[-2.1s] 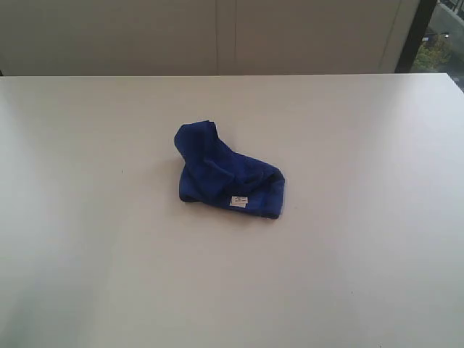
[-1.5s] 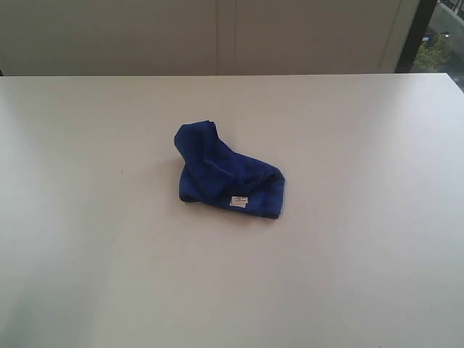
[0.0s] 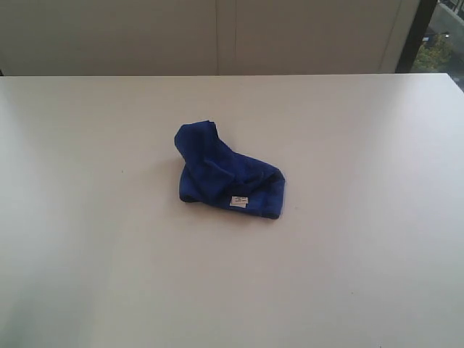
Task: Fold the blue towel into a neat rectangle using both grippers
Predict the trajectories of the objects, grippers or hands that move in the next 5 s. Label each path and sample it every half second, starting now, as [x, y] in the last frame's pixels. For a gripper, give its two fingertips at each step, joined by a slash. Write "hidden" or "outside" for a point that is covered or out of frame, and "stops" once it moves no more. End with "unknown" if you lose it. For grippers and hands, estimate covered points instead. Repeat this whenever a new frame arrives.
robot's right gripper: outside [458, 122]/[458, 122] [350, 139]/[351, 139] [283, 133]/[283, 133] [244, 162]/[246, 162] [238, 171]/[250, 173] [230, 178]/[242, 179] [240, 175]/[241, 175] [223, 170]/[223, 170] [225, 193]/[230, 192] [220, 183]/[228, 182]

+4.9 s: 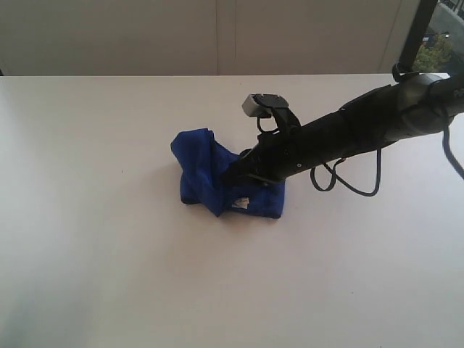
blue towel: [223, 178] [223, 178] [223, 178] [223, 178] [223, 178] [223, 178] [221, 178] [222, 177] [223, 178] [219, 189] [214, 200]
robot's right gripper: [220, 184]/[228, 182] [225, 184]/[238, 182] [221, 194]/[235, 191] [227, 185]/[229, 184] [223, 193]/[237, 190] [221, 194]/[233, 192] [220, 196]/[232, 195] [224, 194]/[224, 194] [232, 137]/[233, 137] [190, 188]/[191, 187] [186, 191]/[201, 180]

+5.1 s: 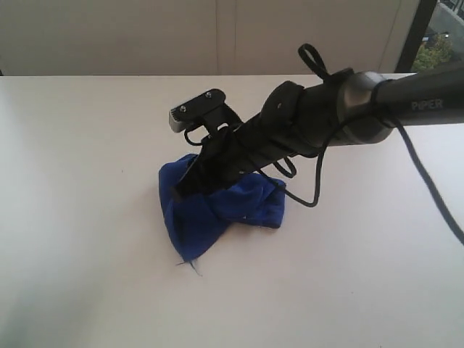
blue towel: [213, 202] [213, 202] [213, 202] [213, 202] [216, 198] [228, 179] [228, 179] [228, 180] [226, 187] [224, 192] [225, 191]
robot's left gripper: outside outside outside outside outside outside outside outside outside [12, 198]/[15, 198] [132, 212]/[135, 213]
robot's right gripper: [184, 185]/[200, 174] [179, 198]/[203, 185] [185, 251]/[210, 232] [186, 245]/[201, 234] [199, 196]/[199, 196] [268, 151]/[269, 150] [269, 148]/[269, 148] [268, 149]/[269, 149] [241, 162]/[241, 162] [205, 163]/[206, 163] [208, 154]/[209, 154]

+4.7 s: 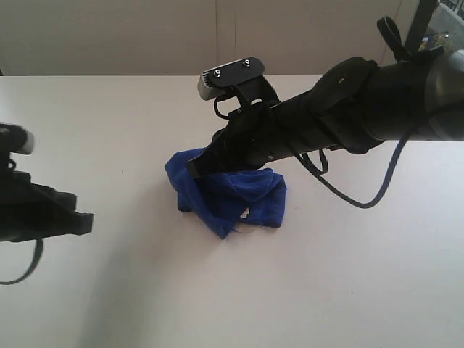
blue towel: [225, 191] [225, 191] [217, 191] [209, 190] [202, 190] [205, 180] [211, 174] [221, 176] [230, 178] [232, 262] [234, 239]
robot's left gripper: [70, 201]/[73, 201] [166, 205]/[168, 205] [186, 214]/[218, 216] [204, 224]/[208, 224] [148, 200]/[151, 201] [118, 182]/[122, 183] [73, 116]/[78, 118] outside outside outside [43, 148]/[48, 148]
robot's right gripper: [207, 158]/[208, 157] [208, 154]/[209, 154] [210, 151]/[211, 151] [210, 151]/[211, 151] [219, 152]/[220, 152] [274, 142]/[274, 142] [326, 107]/[327, 106] [452, 60]/[453, 59] outside outside [415, 130]/[415, 130]

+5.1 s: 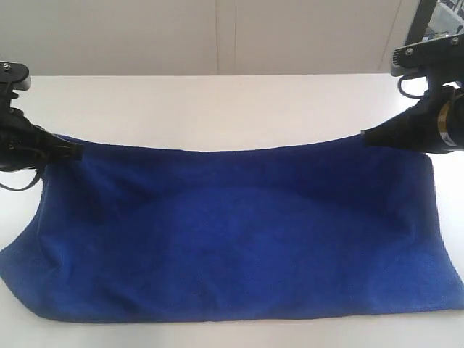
blue towel: [235, 232] [236, 229] [238, 226] [236, 224] [233, 219] stops
robot's left gripper: [51, 149]/[56, 149] [53, 147]/[57, 147] [64, 142]/[68, 142] [72, 148]/[76, 148] [53, 148]/[70, 148] [40, 127]/[73, 129] [33, 142]/[67, 146] [53, 141]/[83, 151] [37, 126]/[68, 134] [38, 135]/[67, 150] [52, 132]/[75, 153]
robot's right gripper: [405, 129]/[406, 129] [403, 129]/[404, 129] [391, 128]/[392, 128] [384, 128]/[384, 128] [382, 126]/[387, 125] [387, 126]/[410, 121] [367, 126]/[389, 123] [366, 129]/[388, 125] [366, 129]/[388, 125] [366, 129]/[388, 125] [361, 130]/[383, 126]

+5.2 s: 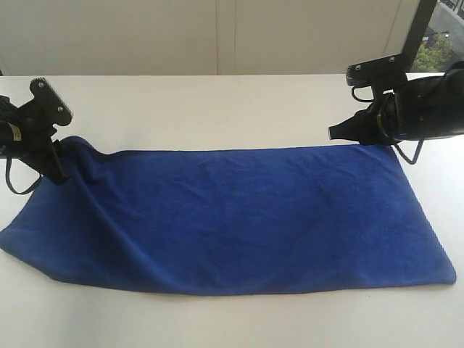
blue towel: [232, 217] [232, 217] [232, 217] [232, 217] [232, 217] [240, 214] [250, 211] stops
robot's left gripper: [54, 133]/[74, 151] [63, 139]/[65, 140] [53, 130]/[55, 131] outside/[2, 189] [43, 211]/[45, 211] [70, 200]/[72, 200] [77, 186]/[79, 186] [7, 196]/[10, 197] [29, 180]/[32, 179] [16, 185]/[19, 185] [12, 208]/[42, 199]
robot's right gripper: [359, 130]/[381, 127] [373, 148]/[381, 146] [373, 151]/[376, 151] [371, 147]/[374, 146] [364, 148]/[367, 147] [364, 148]/[366, 148] [364, 148]/[366, 148] [362, 148]/[365, 148] [358, 149]/[361, 148] stops

